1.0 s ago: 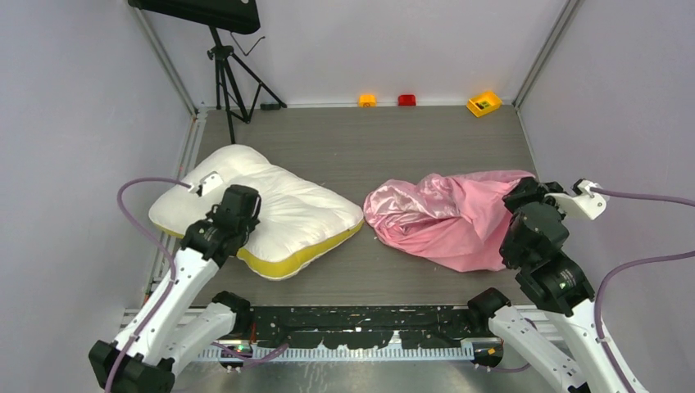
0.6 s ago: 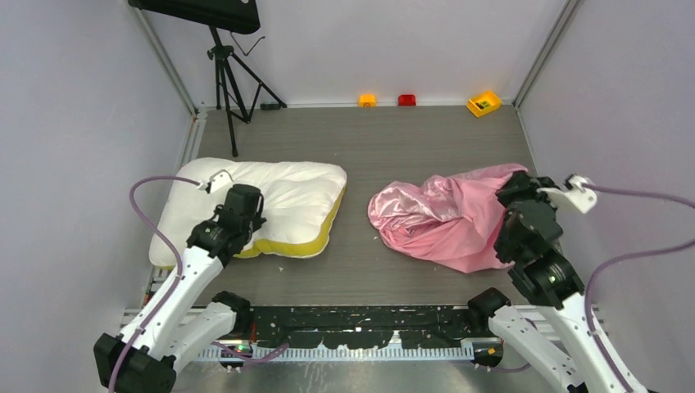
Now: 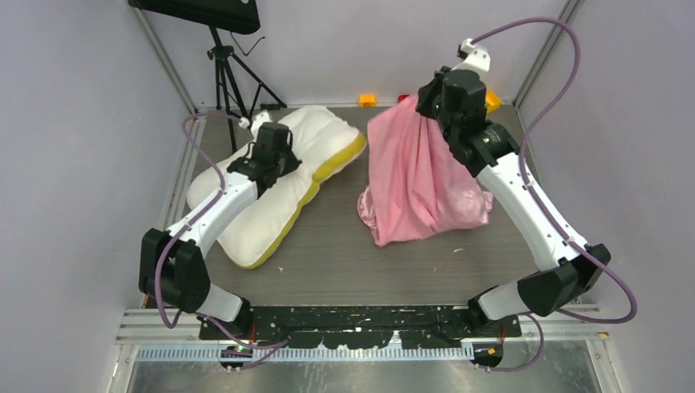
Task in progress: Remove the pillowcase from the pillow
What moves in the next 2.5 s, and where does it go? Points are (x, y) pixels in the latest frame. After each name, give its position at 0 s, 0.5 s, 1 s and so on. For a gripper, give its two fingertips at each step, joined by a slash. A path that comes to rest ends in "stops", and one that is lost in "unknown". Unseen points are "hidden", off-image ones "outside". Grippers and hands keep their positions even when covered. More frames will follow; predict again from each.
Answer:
pink satin pillowcase: (421, 176) (396, 168) (388, 168) stops
robot's left gripper: (294, 160)/(295, 160) (265, 161)/(296, 152) (249, 196)/(281, 195) (242, 186)/(272, 184) (236, 184)/(265, 181) (236, 183)/(266, 181)
robot's right gripper: (422, 90)/(423, 91) (427, 129)/(455, 136) (466, 175)/(495, 186) (462, 185)/(490, 193) stops

